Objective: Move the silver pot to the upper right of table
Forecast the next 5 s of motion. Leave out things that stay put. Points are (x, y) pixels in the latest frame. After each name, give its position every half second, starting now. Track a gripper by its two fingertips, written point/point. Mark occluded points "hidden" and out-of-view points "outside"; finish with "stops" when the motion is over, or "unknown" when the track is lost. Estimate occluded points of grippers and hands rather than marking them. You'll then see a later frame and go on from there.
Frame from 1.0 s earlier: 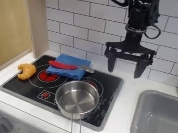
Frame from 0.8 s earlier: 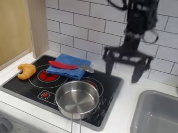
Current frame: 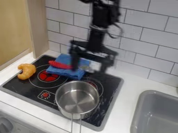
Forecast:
silver pot: (77, 100) (77, 100) (77, 101) (76, 100) (75, 98) (76, 94) (84, 92) (108, 85) (115, 80) (118, 80) (117, 81)
black robot gripper: (74, 70)/(102, 75) (51, 86)/(73, 95) (37, 94)/(59, 103) (41, 94)/(58, 103) (48, 93)/(58, 99) (55, 91)/(58, 94) (59, 89)/(64, 92) (85, 83)/(90, 85) (94, 78)/(99, 79) (97, 78)/(102, 79) (92, 71)/(103, 74)

